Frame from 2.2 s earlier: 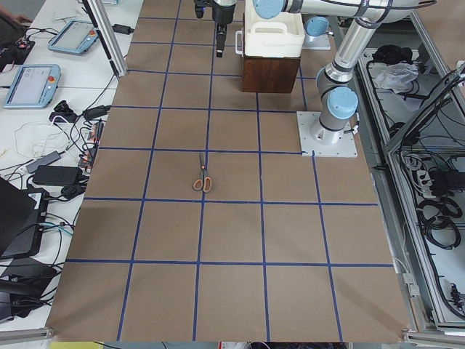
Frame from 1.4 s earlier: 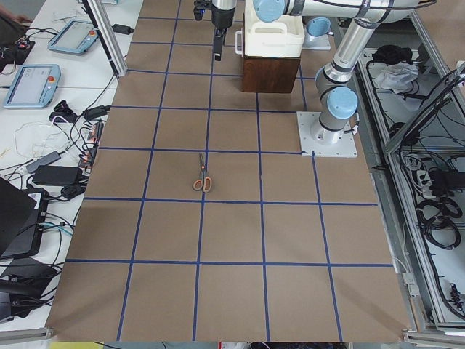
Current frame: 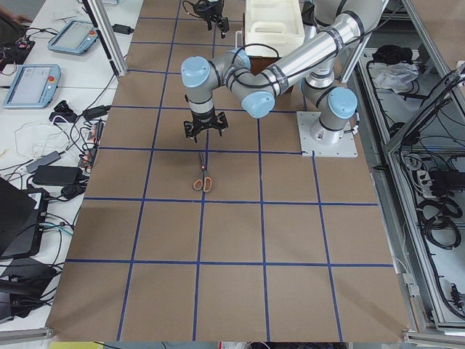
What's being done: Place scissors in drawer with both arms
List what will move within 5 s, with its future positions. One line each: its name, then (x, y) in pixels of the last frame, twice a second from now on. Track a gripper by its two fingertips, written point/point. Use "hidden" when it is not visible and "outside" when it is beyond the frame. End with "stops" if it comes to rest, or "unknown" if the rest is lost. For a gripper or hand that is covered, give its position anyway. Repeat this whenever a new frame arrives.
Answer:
wooden drawer with white handle: (258, 47) (258, 47) (258, 47) (258, 47) (258, 47) (257, 47) (254, 47) (247, 47) (240, 47) (235, 47) (231, 47)
robot's left gripper: (198, 140)/(220, 134) (192, 158)/(214, 156) (190, 167)/(212, 166) (192, 172)/(212, 171) (193, 177)/(213, 176) (193, 174)/(212, 173) (193, 174)/(212, 174) (194, 174)/(211, 174) stops
robot's right gripper: (223, 39)/(211, 32) (228, 38)/(211, 37) (230, 37)/(214, 42) (236, 38)/(221, 45) (239, 40)/(224, 47) (239, 44)/(224, 50) (233, 47)/(217, 51) (224, 44)/(207, 46) (218, 42)/(201, 43) (213, 43)/(196, 44) (209, 43)/(192, 44)

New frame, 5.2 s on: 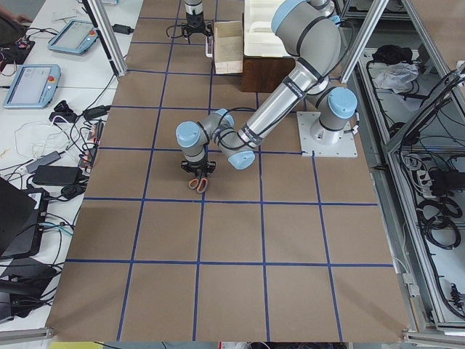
orange-handled scissors: (199, 178) (199, 179) (198, 178) (195, 169) (190, 152) (188, 140) (188, 134) (189, 130) (192, 116) (198, 91) (204, 65)
robot's left gripper: (198, 174)/(207, 175) (198, 174)/(206, 174) (197, 173)/(204, 173) (191, 163)/(199, 164) (188, 147)/(196, 147) (188, 134)/(195, 134) (188, 130)/(195, 130) (188, 124)/(195, 124) (189, 115)/(197, 115) (193, 90)/(201, 90) (200, 65)/(207, 64)
robot's right gripper: (208, 43)/(191, 44) (205, 44)/(188, 44) (201, 44)/(185, 44) (199, 43)/(182, 43) (204, 42)/(187, 42) (205, 44)/(189, 45) (202, 47)/(185, 47) (199, 46)/(182, 46) (197, 39)/(180, 37) (198, 9)/(180, 4) outside

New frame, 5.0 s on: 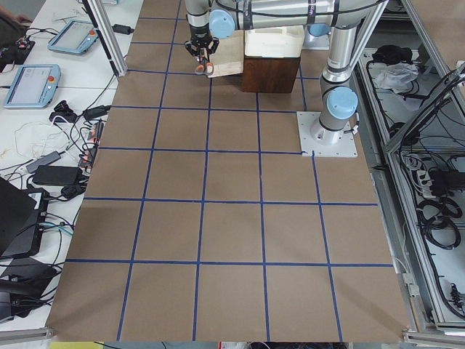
orange-handled scissors: (204, 64) (210, 59) (216, 53) (221, 48) (223, 51) (224, 53) stops
robot's left gripper: (201, 64)/(208, 63) (209, 47)/(216, 46) (213, 45)/(220, 43) (219, 47)/(225, 46) (220, 51)/(226, 49) (222, 52)/(228, 51) (218, 48)/(233, 45) (205, 34)/(223, 30) (199, 40)/(214, 30) (216, 45)/(222, 30) (226, 50)/(228, 36)

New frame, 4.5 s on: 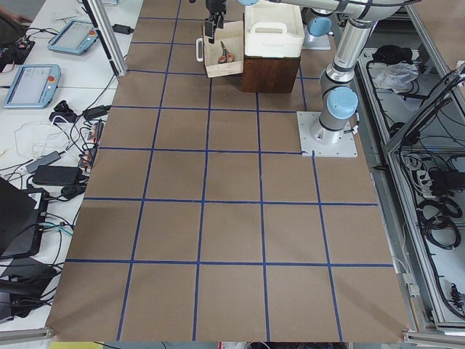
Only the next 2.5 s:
robot's left gripper: (215, 44)/(222, 30) (226, 50)/(228, 35) (229, 57)/(230, 43) (225, 52)/(226, 38) stops

